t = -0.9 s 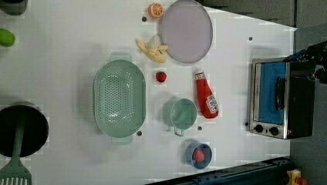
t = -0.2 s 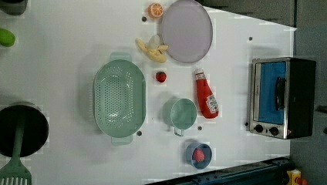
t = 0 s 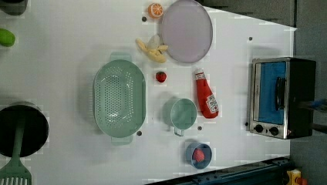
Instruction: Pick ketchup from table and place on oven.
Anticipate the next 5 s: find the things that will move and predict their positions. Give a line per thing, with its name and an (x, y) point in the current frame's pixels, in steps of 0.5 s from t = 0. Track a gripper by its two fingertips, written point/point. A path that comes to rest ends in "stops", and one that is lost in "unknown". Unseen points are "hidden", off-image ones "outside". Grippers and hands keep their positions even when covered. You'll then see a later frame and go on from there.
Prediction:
red ketchup bottle: (206, 96) (206, 96) (206, 96) (207, 99) (205, 99) (236, 96) (274, 93) (312, 90) (321, 87) (325, 86) (317, 87)
black robot gripper: (297, 104)/(309, 107) (243, 107)/(256, 107) (208, 104)/(222, 103) (200, 104)/(216, 103) (196, 105)/(212, 103) (226, 103)/(245, 102) (262, 101)/(284, 101) (298, 99)/(323, 100) outside outside outside

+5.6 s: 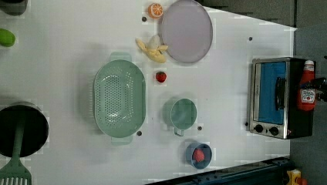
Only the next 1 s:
black robot gripper: (300, 86)/(317, 87) (306, 82)/(319, 82) outside

